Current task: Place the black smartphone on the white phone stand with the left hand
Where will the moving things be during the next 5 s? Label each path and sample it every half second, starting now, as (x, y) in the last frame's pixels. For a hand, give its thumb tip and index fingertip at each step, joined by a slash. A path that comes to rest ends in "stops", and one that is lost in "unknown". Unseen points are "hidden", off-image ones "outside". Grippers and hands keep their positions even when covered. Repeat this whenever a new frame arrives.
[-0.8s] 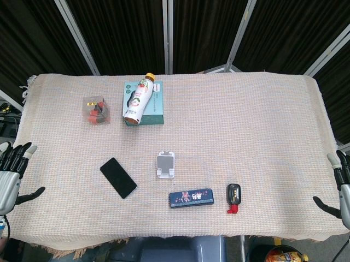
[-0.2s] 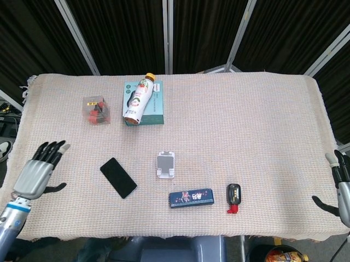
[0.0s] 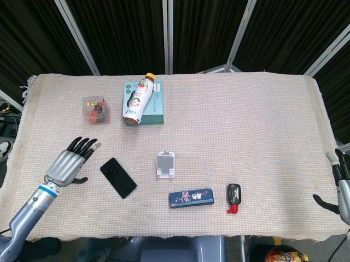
black smartphone: (118, 178) (118, 178) (118, 178) (117, 174) (125, 160) (146, 146) (158, 154) (164, 156) stops
left robot hand: (87, 179)/(100, 144) (100, 185)/(116, 162) (110, 190)/(129, 174) (112, 188)/(133, 172) (120, 172)/(141, 165) (137, 154)/(162, 162) (147, 159)/(171, 164) (153, 160)/(177, 165) (151, 160)/(176, 165) (151, 160)/(180, 167) (151, 160)/(189, 169)
right robot hand: (314, 195)/(328, 153) (316, 194)/(330, 152) (319, 193)/(334, 152) (321, 194)/(337, 152) (322, 193)/(338, 152) (325, 193)/(342, 152) (330, 193)/(347, 153) (334, 193)/(349, 154) stops

